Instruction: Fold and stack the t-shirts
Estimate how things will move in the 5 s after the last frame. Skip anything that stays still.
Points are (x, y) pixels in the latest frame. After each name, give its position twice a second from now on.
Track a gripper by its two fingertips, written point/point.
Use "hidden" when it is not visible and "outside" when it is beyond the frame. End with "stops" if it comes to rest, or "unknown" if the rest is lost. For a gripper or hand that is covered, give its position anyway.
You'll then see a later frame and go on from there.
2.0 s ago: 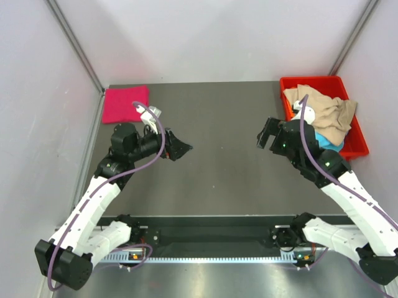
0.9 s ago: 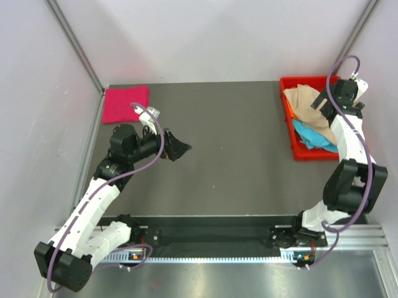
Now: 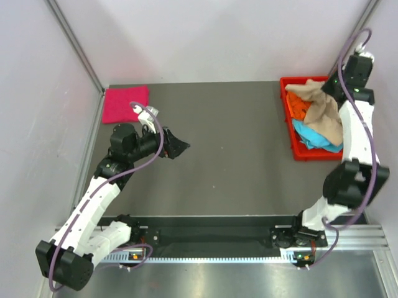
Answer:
beige t-shirt: (322, 108) (280, 145) (254, 196) (251, 194) (235, 184) (218, 175) (205, 166) (215, 167) (216, 168) (217, 161) (229, 128)
robot's left gripper: (176, 140)/(189, 144) (149, 138)/(168, 136) (183, 159)/(198, 160) (219, 174)/(224, 175) (173, 151)/(180, 149) (163, 153)/(178, 150) (172, 169)/(174, 169) (169, 163)/(177, 161) (170, 135)/(186, 132) (184, 137)/(184, 137) (170, 121)/(170, 121)
robot's right gripper: (324, 85)/(324, 85) (248, 125)/(248, 125) (250, 155)/(263, 159) (270, 164)/(283, 171) (265, 169)/(277, 175) (245, 179)/(254, 183) (244, 187)/(246, 189) (275, 154)/(275, 154) (283, 155)/(283, 155) (282, 146)/(282, 146) (315, 103)/(315, 103)

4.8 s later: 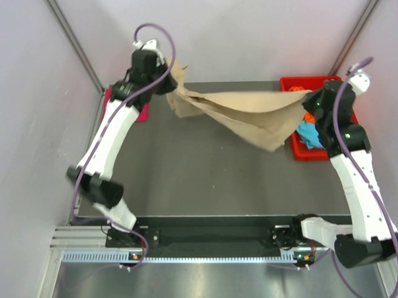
beige t-shirt: (239, 110) (209, 163) (209, 164) (209, 165) (208, 165) (208, 165) (208, 165) (207, 147) (218, 139) (224, 159) (211, 137)
robot's left gripper: (176, 85)/(176, 85) (161, 184)/(172, 178) (164, 167)/(174, 164) (150, 189)/(157, 184) (151, 199)/(157, 193) (150, 201)/(155, 195) (154, 195)/(154, 195) (146, 117)/(146, 117) (105, 83)/(105, 83) (74, 79)/(74, 79) (116, 57)/(116, 57)
robot's right gripper: (311, 95)/(311, 95) (298, 146)/(298, 146) (298, 149)/(298, 149) (293, 152)/(293, 152) (292, 150)/(292, 150) (292, 150)/(292, 150) (291, 151)/(291, 151) (298, 112)/(298, 112) (348, 92)/(348, 92) (369, 120)/(369, 120) (303, 77)/(303, 77)

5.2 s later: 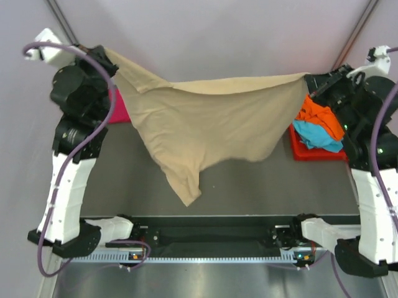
beige t-shirt: (204, 120) (180, 127) (214, 172) (205, 173) (206, 157) (206, 154) (202, 122) (190, 140) (209, 158) (212, 159) (213, 149)
robot's left gripper: (98, 46)/(98, 46) (19, 73)/(19, 73) (56, 52)/(56, 52) (149, 90)/(149, 90) (151, 82)/(151, 82) (142, 87)/(142, 87) (100, 60)/(100, 60) (39, 80)/(39, 80) (58, 61)/(58, 61) (138, 102)/(138, 102) (145, 87)/(145, 87)
robot's right gripper: (308, 75)/(308, 75) (373, 123)/(373, 123) (370, 108)/(370, 108) (279, 104)/(279, 104) (261, 102)/(261, 102) (269, 99)/(269, 99) (300, 70)/(300, 70) (347, 120)/(347, 120) (349, 99)/(349, 99) (277, 107)/(277, 107) (269, 90)/(269, 90)

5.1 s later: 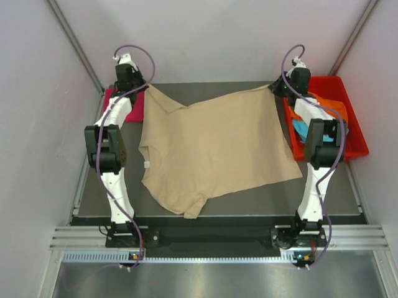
beige t-shirt: (213, 147) (213, 144) (213, 149) (213, 155) (214, 158) stops
robot's left gripper: (145, 82)/(145, 82) (147, 94)/(147, 94) (142, 107)/(142, 107) (146, 134)/(146, 134) (149, 158)/(149, 158) (150, 171)/(157, 164) (138, 156)/(147, 149) (137, 145)/(144, 138) (143, 139)/(143, 139) stops
robot's right gripper: (268, 88)/(268, 88) (268, 90)/(268, 90) (271, 99)/(271, 99) (275, 104)/(275, 104) (279, 117)/(279, 117) (277, 119)/(280, 120) (260, 125)/(266, 126) (222, 152)/(229, 153) (180, 149)/(188, 151) (174, 158)/(183, 161) (181, 160)/(181, 160)

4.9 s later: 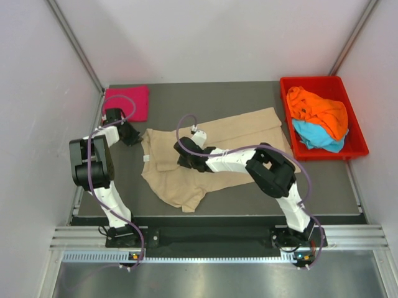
robot's left gripper: (142, 139)/(142, 139) (139, 141)/(139, 141) (134, 144)/(139, 139) (140, 138)/(144, 133) (138, 142)/(138, 142) (131, 144)/(136, 140) (160, 169)/(167, 165) (166, 170)/(173, 165) (171, 157)/(171, 157) (166, 147)/(166, 147) (167, 175)/(173, 170)
robot's right gripper: (180, 160)/(180, 160) (189, 153)/(189, 153) (187, 157)/(193, 157) (197, 154)/(202, 155) (189, 154)/(194, 155) (182, 153)/(188, 154) (196, 142)/(203, 143) (200, 147)/(206, 148) (195, 147)/(202, 149) (187, 158)/(191, 160) (192, 156)/(196, 157)

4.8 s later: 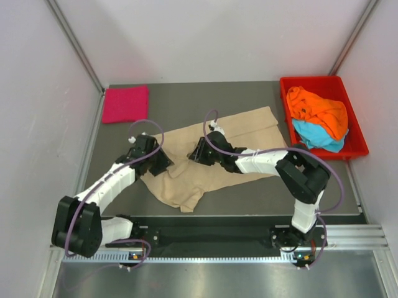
robot's left gripper: (166, 169)/(173, 164) (170, 176)/(174, 172) (166, 145)/(166, 145) (165, 140)/(165, 140) (165, 138)/(165, 138) (163, 139)/(163, 139) (164, 140)/(164, 140) (170, 158)/(170, 158) (167, 171)/(167, 171) (168, 178)/(168, 178) (150, 151)/(156, 147)
robot's right gripper: (190, 158)/(194, 159) (193, 157)/(197, 158) (190, 156)/(195, 157) (180, 153)/(184, 154) (181, 153)/(185, 154) (181, 153)/(184, 154) (187, 153)/(187, 153) (197, 162)/(197, 162) (204, 164)/(204, 164) (200, 164)/(200, 164) (205, 158)/(211, 157)

